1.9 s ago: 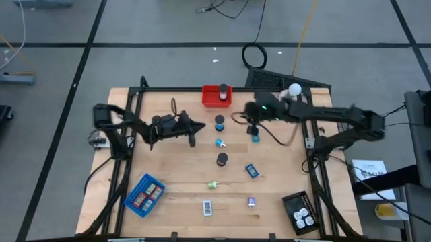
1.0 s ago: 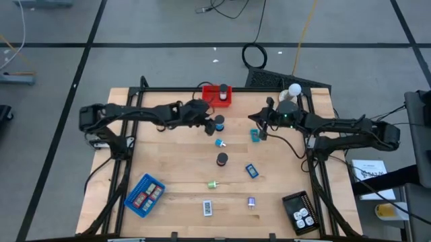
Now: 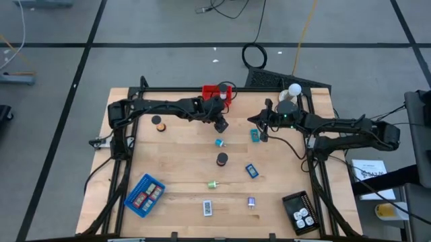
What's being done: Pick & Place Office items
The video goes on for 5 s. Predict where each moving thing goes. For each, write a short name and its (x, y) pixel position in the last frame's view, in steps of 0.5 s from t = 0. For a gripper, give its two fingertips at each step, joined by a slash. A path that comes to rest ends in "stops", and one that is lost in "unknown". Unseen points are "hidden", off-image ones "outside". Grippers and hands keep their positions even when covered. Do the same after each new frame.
robot's left gripper: (217, 113)/(223, 120) (216, 109)/(221, 115) (206, 82)/(212, 86) (207, 84)/(214, 88) (207, 85)/(214, 89) (204, 81)/(213, 86) (209, 98)/(211, 100) (210, 122)/(210, 123) (204, 125)/(204, 125) stops
robot's right gripper: (247, 119)/(247, 119) (247, 119)/(247, 119) (247, 119)/(247, 119) (247, 119)/(247, 119) (247, 119)/(247, 119) (247, 119)/(247, 119) (247, 119)/(247, 119) (247, 119)/(247, 119) (257, 130)/(257, 129) (255, 141)/(260, 139) (251, 141)/(260, 138)

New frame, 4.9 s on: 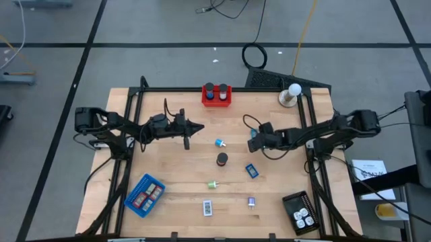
teal rectangular eraser: (255, 135) (254, 136) (250, 135) (239, 134) (228, 132) (222, 132) (216, 134) (204, 140) (195, 144) (189, 146) (184, 147)
robot's left gripper: (205, 126)/(205, 126) (204, 126)/(205, 126) (205, 126)/(205, 127) (212, 127)/(214, 137) (215, 130)/(218, 135) (216, 131)/(219, 134) (218, 132)/(219, 133) (212, 131)/(213, 132) (181, 153)/(182, 155) (175, 157)/(175, 159) (173, 148)/(174, 156)
robot's right gripper: (251, 140)/(260, 137) (254, 141)/(259, 139) (251, 143)/(255, 139) (233, 136)/(234, 129) (226, 137)/(227, 130) (225, 135)/(226, 128) (224, 136)/(225, 129) (226, 132)/(227, 122) (226, 130)/(227, 122) stops

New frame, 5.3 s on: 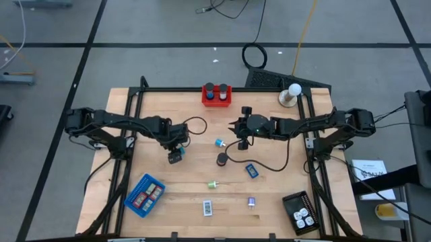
teal rectangular eraser: (181, 149) (182, 149) (182, 148) (180, 149) (168, 168) hidden hidden hidden hidden hidden hidden
robot's left gripper: (176, 146)/(178, 155) (178, 144)/(181, 153) (178, 149)/(180, 154) (176, 151)/(179, 155) (165, 168)/(168, 173) (147, 190)/(151, 195) (144, 199)/(148, 203) (146, 201)/(150, 205) (145, 201)/(150, 205) (143, 201)/(149, 207) (147, 198)/(149, 200)

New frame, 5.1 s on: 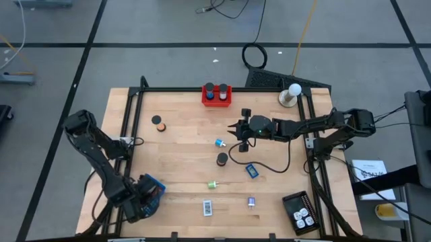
robot's left gripper: (149, 197)/(150, 198) (152, 198)/(152, 198) (182, 173)/(182, 173) (202, 150)/(202, 150) (205, 142)/(206, 146) (207, 130)/(209, 138) (208, 124)/(211, 133) (213, 122)/(215, 131) (217, 131)/(216, 141) (220, 136)/(217, 146) (221, 142)/(219, 148)
robot's right gripper: (227, 130)/(228, 127) (227, 130)/(228, 126) (228, 129)/(228, 128) (236, 128)/(236, 128) (235, 132)/(235, 132) (239, 134)/(239, 134) (238, 130)/(238, 130) stops

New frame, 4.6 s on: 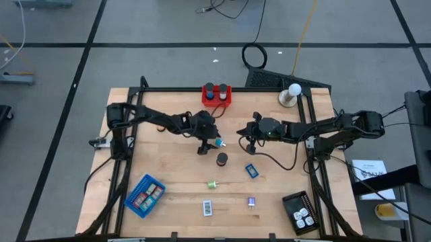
light blue charger plug: (220, 143) (220, 143) (230, 131) (232, 130) (232, 131) (232, 133) hidden hidden hidden hidden hidden
robot's left gripper: (221, 138)/(218, 148) (221, 141)/(220, 146) (232, 129)/(232, 134) (233, 128)/(234, 134) (234, 128)/(234, 134) (233, 127)/(234, 136) (230, 125)/(230, 135) (227, 126)/(227, 127) (221, 121)/(221, 121) (222, 123)/(222, 123) (215, 121)/(215, 122)
robot's right gripper: (236, 132)/(236, 132) (237, 132)/(237, 132) (243, 132)/(244, 131) (237, 129)/(240, 128) (230, 130)/(232, 130) (230, 133)/(232, 132) (238, 133)/(240, 132) (252, 138)/(255, 134) (249, 147)/(251, 142) (255, 154)/(255, 147) (254, 154)/(260, 144)

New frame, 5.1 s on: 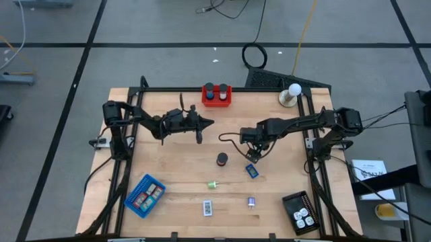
robot's right gripper: (255, 154)/(261, 144) (254, 154)/(258, 147) (253, 154)/(256, 150) (265, 176)/(270, 173) (288, 207)/(293, 205) (292, 208)/(298, 206) (292, 209)/(298, 207) (291, 211)/(297, 209) (292, 216)/(301, 212) (293, 215)/(300, 212) (289, 201)/(289, 201)

